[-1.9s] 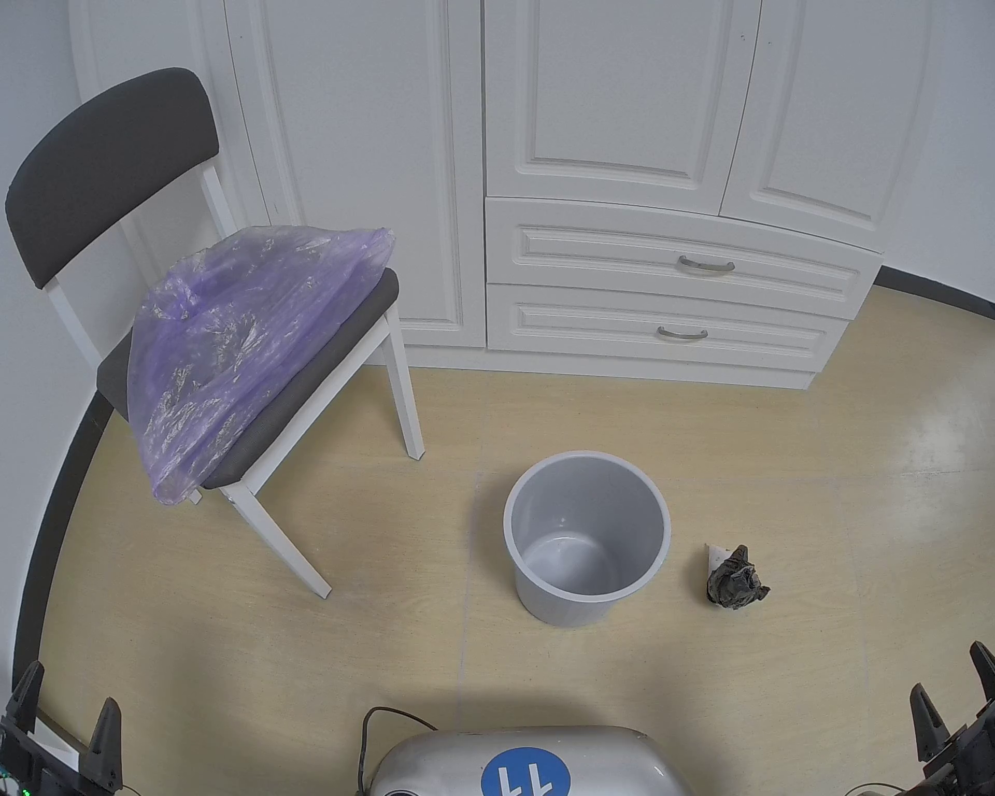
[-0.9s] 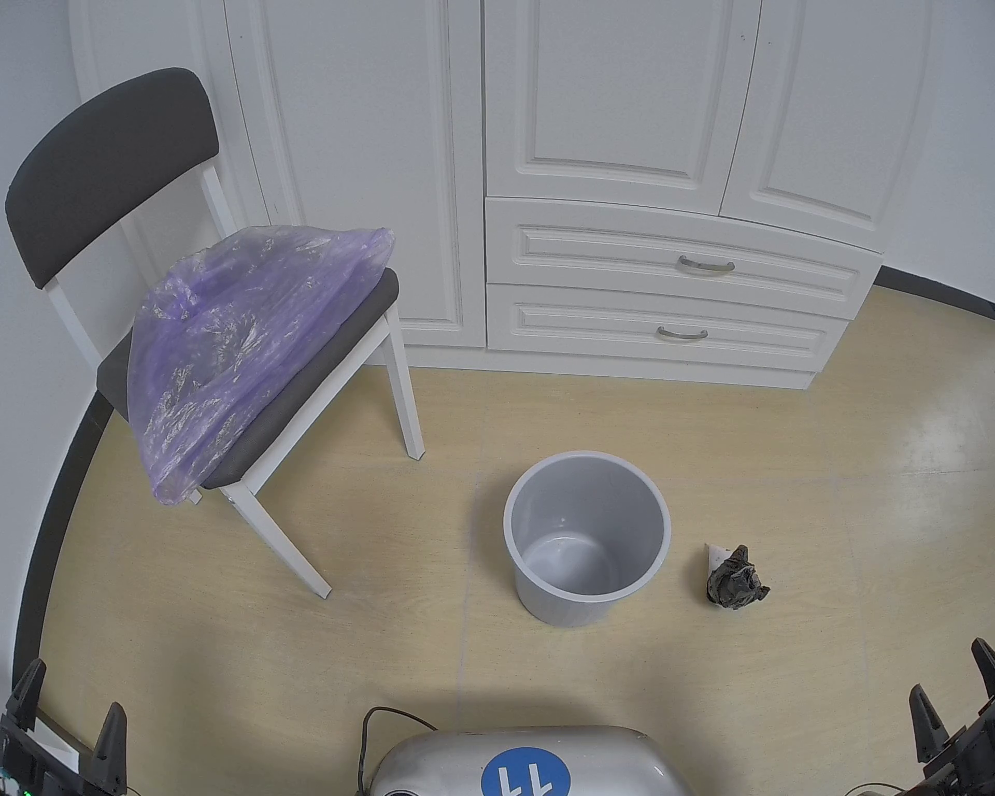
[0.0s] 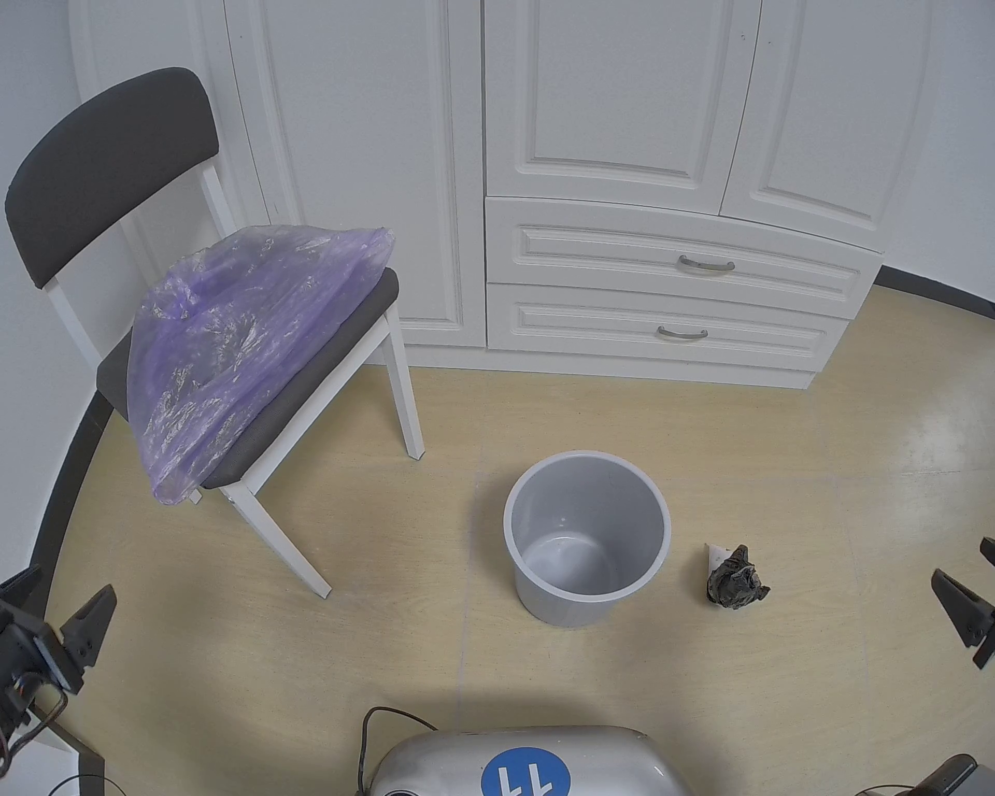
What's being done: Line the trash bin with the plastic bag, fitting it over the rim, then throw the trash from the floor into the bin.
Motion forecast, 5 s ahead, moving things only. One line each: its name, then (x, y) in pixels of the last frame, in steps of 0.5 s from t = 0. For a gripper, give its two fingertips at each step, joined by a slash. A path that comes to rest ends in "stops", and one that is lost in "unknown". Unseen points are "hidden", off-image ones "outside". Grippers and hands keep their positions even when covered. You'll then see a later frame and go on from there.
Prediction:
purple plastic bag: (241, 334) (241, 334) (240, 331) (240, 325) (241, 320) (246, 319) (247, 318) (250, 310) (253, 301) (254, 306) (255, 309)
robot's left gripper: (40, 570)/(109, 589) (84, 493)/(158, 517) (115, 468)/(184, 493) (104, 457)/(171, 474) (115, 447)/(182, 464) (126, 446)/(193, 466) (127, 439)/(195, 459) (113, 428)/(183, 453) (128, 382)/(200, 409) (137, 417)/(212, 443) (133, 385)/(206, 407)
robot's right gripper: (937, 574)/(982, 544) (884, 513)/(935, 489) (852, 507)/(906, 485) (851, 508)/(905, 486) (854, 505)/(908, 482) (851, 516)/(905, 490) (826, 558)/(883, 518) (816, 578)/(873, 531) (790, 611)/(848, 558) (799, 599)/(857, 551) (799, 597)/(857, 550)

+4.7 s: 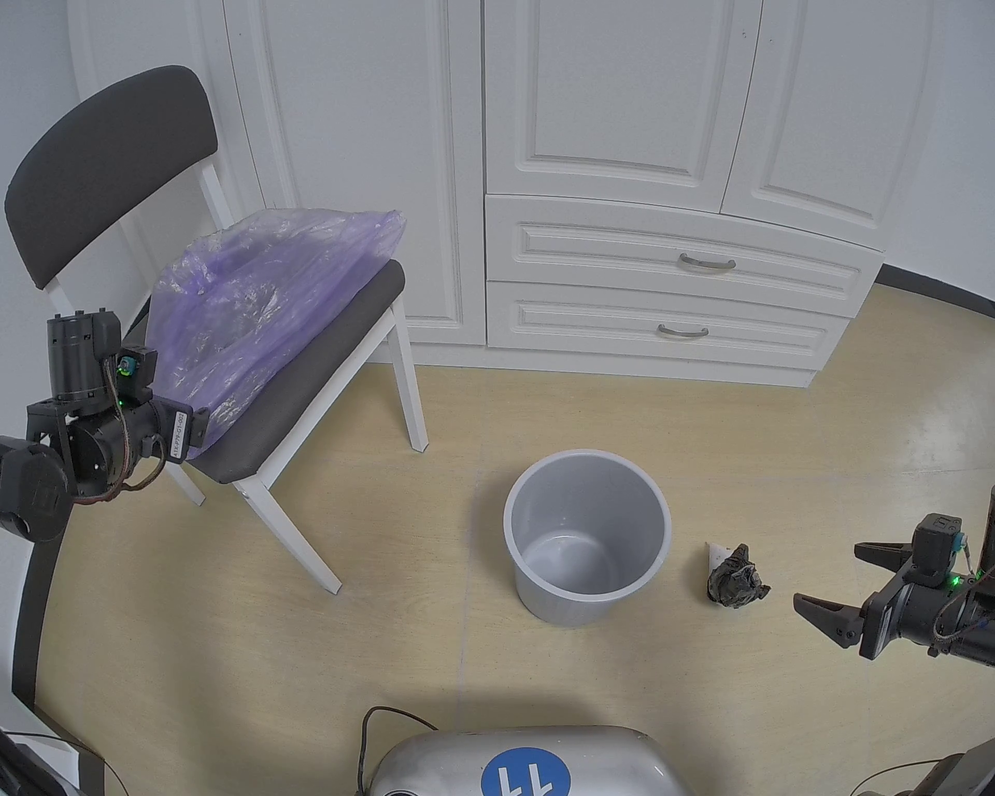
purple plastic bag: (255, 309) (255, 309) (257, 308) (259, 301) (255, 296) (254, 296) (255, 289) (262, 280) (275, 269) stops
robot's left gripper: (128, 389)/(203, 411) (138, 377)/(210, 400) (151, 375)/(221, 403) (155, 370)/(222, 400) (119, 337)/(185, 364) (112, 371)/(178, 402) (110, 383)/(173, 411) (122, 334)/(184, 356) (132, 292)/(195, 311) (142, 312)/(203, 332) (160, 307)/(204, 321)

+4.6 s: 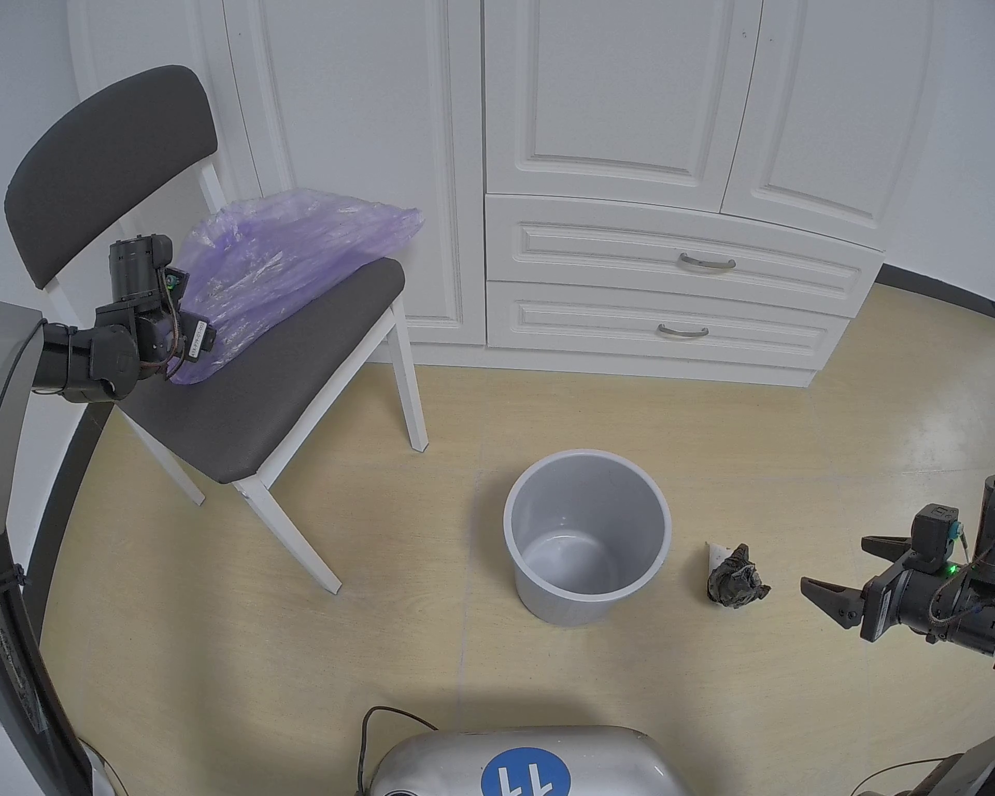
purple plastic bag: (275, 270) (273, 277) (271, 283) (275, 303) (276, 321) (276, 336) (281, 347) (294, 353) (308, 359) (322, 396) (339, 433)
robot's left gripper: (143, 309)/(204, 328) (175, 315)/(194, 320) (200, 323)/(204, 324) (212, 352)/(217, 353) (190, 390)/(195, 390) (185, 389)/(189, 389) (199, 396)/(203, 395) (214, 394)/(219, 393) (275, 379)/(279, 379) (281, 396)/(285, 397) (264, 433)/(267, 436)
robot's right gripper: (806, 582)/(863, 544) (806, 582)/(863, 544) (806, 584)/(863, 545) (798, 590)/(856, 548) (780, 594)/(842, 550) (783, 594)/(846, 551) (787, 595)/(850, 549) (796, 589)/(858, 543) (753, 570)/(821, 526) (625, 492)/(701, 482) (577, 446)/(643, 477)

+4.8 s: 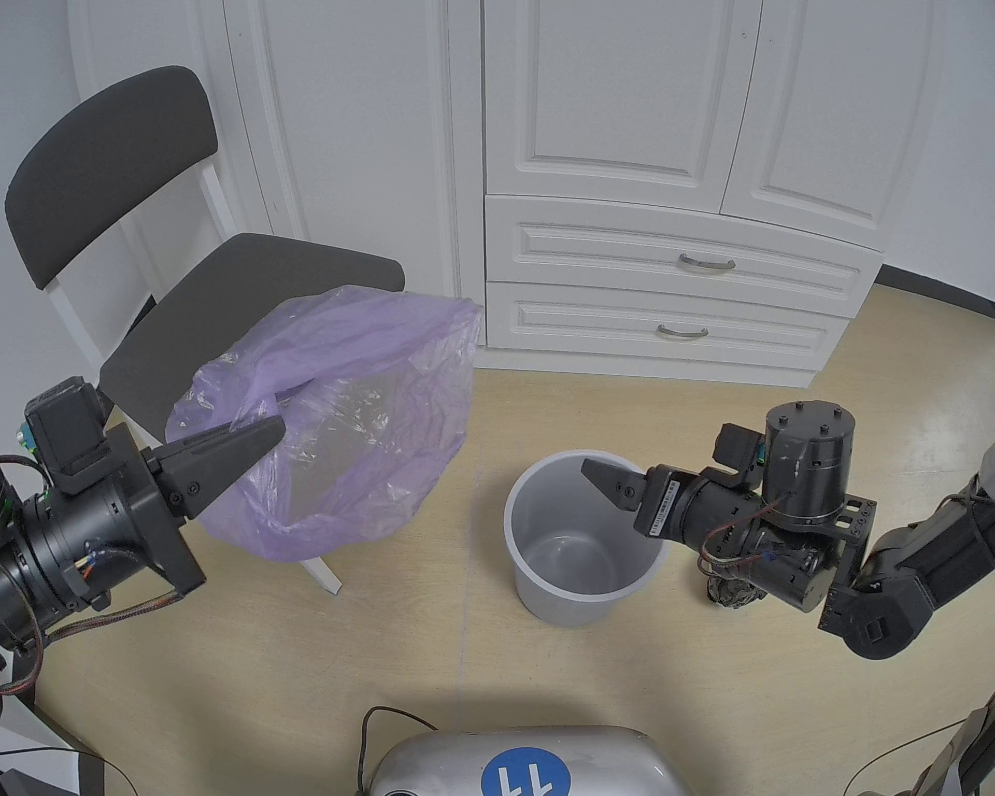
purple plastic bag: (331, 418) (350, 456) (369, 495) (353, 505) (328, 508) (324, 512) (324, 515) (325, 519) (326, 518) (339, 520) (405, 538)
robot's left gripper: (273, 420)/(277, 422) (257, 441)/(260, 445) (246, 407)/(249, 410) (226, 370)/(227, 372) (168, 346)/(167, 349) (164, 355)/(162, 358) (164, 357)/(162, 361) (166, 359)/(165, 362) (168, 357)/(166, 361) (179, 367)/(178, 370) (240, 403)/(241, 406)
robot's right gripper: (590, 466)/(662, 481) (560, 455)/(624, 490) (547, 491)/(612, 519) (540, 530)/(607, 549) (523, 526)/(585, 548) (510, 512)/(568, 536) (507, 517)/(559, 540) (509, 523)/(562, 545) (515, 531)/(569, 550) (546, 541)/(550, 542) (587, 542)/(591, 542)

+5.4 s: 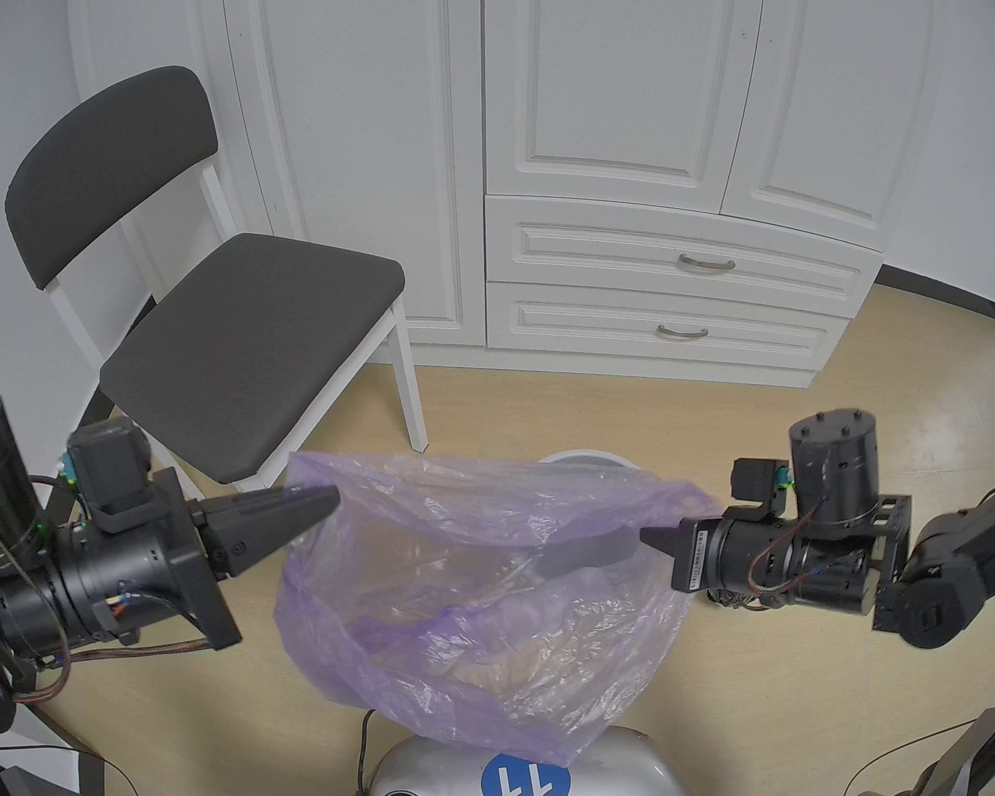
purple plastic bag: (487, 588) (572, 563) (594, 550) (575, 544) (565, 539) (567, 538) (592, 530) (602, 514) (602, 492) (603, 470) (613, 425)
robot's left gripper: (329, 489)/(333, 493) (370, 542)/(374, 545) (366, 539)/(370, 542) (328, 476)/(332, 479) (304, 460)/(308, 463) (289, 448)/(293, 450) (360, 443)/(364, 446) (473, 415)/(478, 417) (560, 431)/(566, 433) (450, 401)/(455, 402) (344, 368)/(349, 369)
robot's right gripper: (644, 534)/(648, 534) (753, 460)/(756, 458) (786, 517)/(790, 513) (802, 541)/(805, 537) (821, 537)/(825, 533) (840, 534)/(843, 530) (822, 496)/(826, 493) (738, 436)/(742, 434) (625, 490)/(629, 487) (750, 427)/(754, 425) (842, 407)/(846, 405)

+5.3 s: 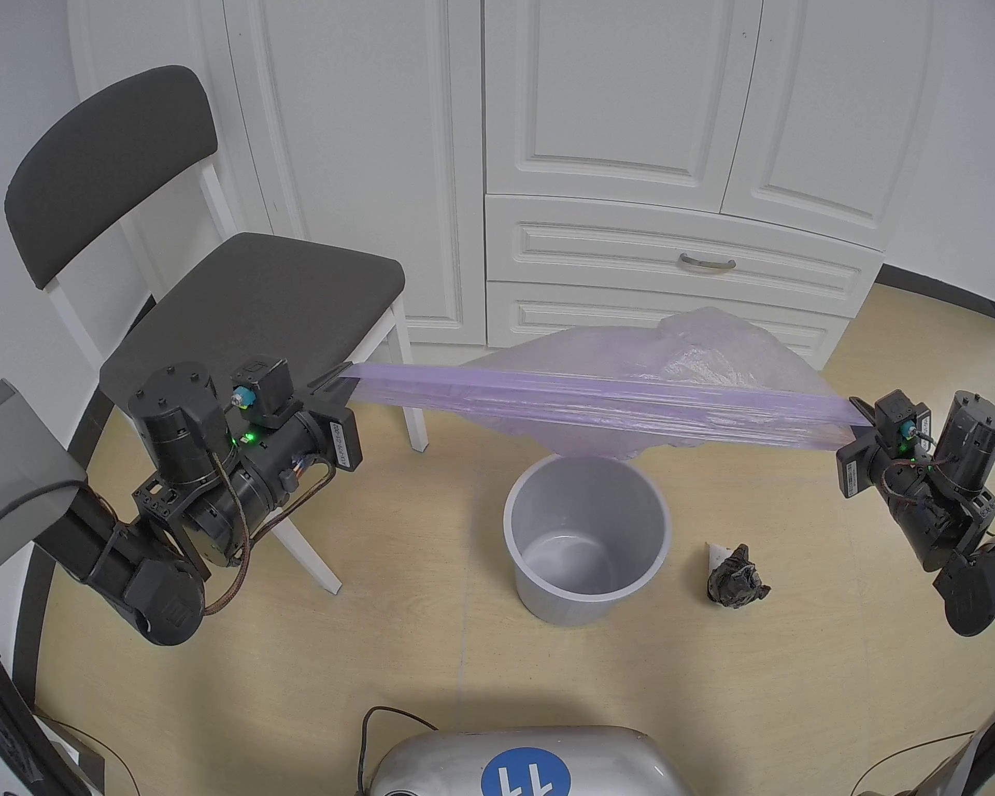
purple plastic bag: (622, 389) (609, 421) (627, 460) (650, 511) (618, 538) (606, 533) (601, 518) (599, 510) (600, 517) (603, 518) (610, 512)
robot's left gripper: (332, 365)/(336, 366) (326, 362)/(331, 363) (399, 378)/(404, 380) (523, 434)/(528, 436) (556, 436)/(561, 437) (564, 438)/(569, 438) (574, 427)/(578, 427) (571, 449)/(575, 449) (566, 481)/(569, 481) (507, 491)/(510, 491) (476, 481)/(479, 481)
robot's right gripper: (862, 407)/(865, 405) (870, 405)/(873, 404) (832, 449)/(835, 445) (756, 499)/(759, 494) (677, 508)/(680, 504) (670, 509)/(674, 506) (661, 461)/(664, 459) (669, 438)/(672, 437) (668, 443)/(671, 443) (690, 436)/(693, 435) (746, 438)/(749, 437)

